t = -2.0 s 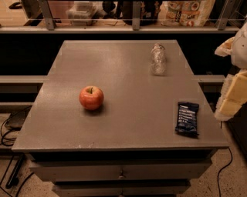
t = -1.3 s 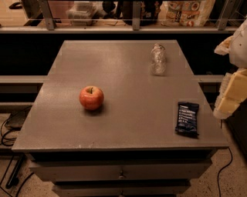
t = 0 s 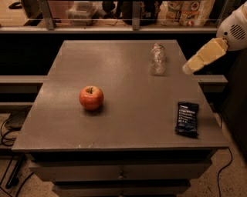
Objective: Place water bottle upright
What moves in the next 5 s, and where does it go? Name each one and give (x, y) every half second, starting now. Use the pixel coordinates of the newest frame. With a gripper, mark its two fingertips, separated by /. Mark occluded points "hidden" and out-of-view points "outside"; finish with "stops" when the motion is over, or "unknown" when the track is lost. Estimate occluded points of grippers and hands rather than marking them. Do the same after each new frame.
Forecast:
robot gripper with yellow fingers: (186, 70)/(218, 45) (177, 62)/(214, 42) (174, 60)/(212, 44) (169, 57)/(210, 47) (162, 52)/(204, 46) (153, 48)/(196, 45) (144, 48)/(185, 44) (141, 48)/(182, 43) (138, 48)/(179, 42) (136, 49)/(177, 41) (137, 51)/(177, 42)

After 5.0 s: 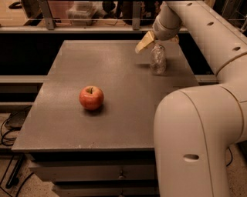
clear plastic water bottle: (158, 59) (158, 59) (158, 59) (158, 59) (159, 58) (159, 53) (156, 45) (153, 38) (151, 33) (148, 35) (146, 37)
robot gripper with yellow fingers: (137, 51)/(177, 42) (138, 53)/(177, 42) (137, 56)/(177, 45) (143, 57)/(172, 49) (149, 57)/(166, 52) (149, 51)/(163, 47) (146, 44)/(158, 40) (144, 39)/(153, 33) (144, 36)/(152, 29) (141, 38)/(149, 29) (139, 40)/(147, 30)

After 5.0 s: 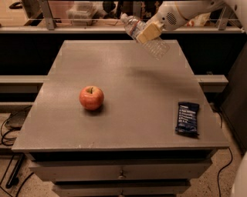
clear plastic water bottle: (146, 37) (144, 36) (146, 33) (149, 30) (153, 28) (155, 28) (158, 28) (164, 30) (168, 34) (173, 38) (174, 42)
robot gripper with yellow fingers: (139, 40)/(147, 30) (138, 40)/(146, 26) (141, 38)/(149, 22) (145, 36)/(153, 20) (149, 33)/(158, 18) (152, 34)/(161, 19) (154, 35)/(164, 20) (160, 37)/(171, 23) (164, 41)/(175, 27) (168, 46)/(180, 31) (169, 50)/(182, 36)

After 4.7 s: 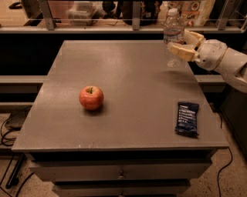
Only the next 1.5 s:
clear plastic water bottle: (174, 39) (174, 43) (174, 47) (173, 51)
robot gripper with yellow fingers: (169, 47)/(182, 33) (169, 51)/(182, 38) (169, 55)/(182, 43) (169, 58)/(181, 46)

